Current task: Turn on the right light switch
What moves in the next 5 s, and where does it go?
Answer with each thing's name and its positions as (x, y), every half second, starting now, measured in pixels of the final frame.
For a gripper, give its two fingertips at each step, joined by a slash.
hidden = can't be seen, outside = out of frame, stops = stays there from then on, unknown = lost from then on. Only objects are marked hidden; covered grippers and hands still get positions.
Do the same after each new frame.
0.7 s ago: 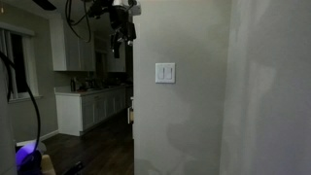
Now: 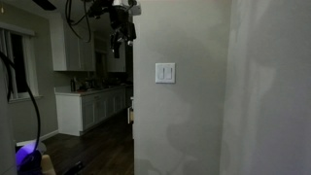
black two-finger gripper: (117, 58)/(131, 50) (122, 61)/(136, 55) (136, 64)/(150, 61) (155, 68)/(170, 66) (162, 69)/(174, 69) (165, 70)/(170, 70) (166, 71)/(167, 71) (167, 72)/(168, 72) (167, 72)/(168, 72) (168, 72)/(169, 72) (169, 74)/(170, 74)

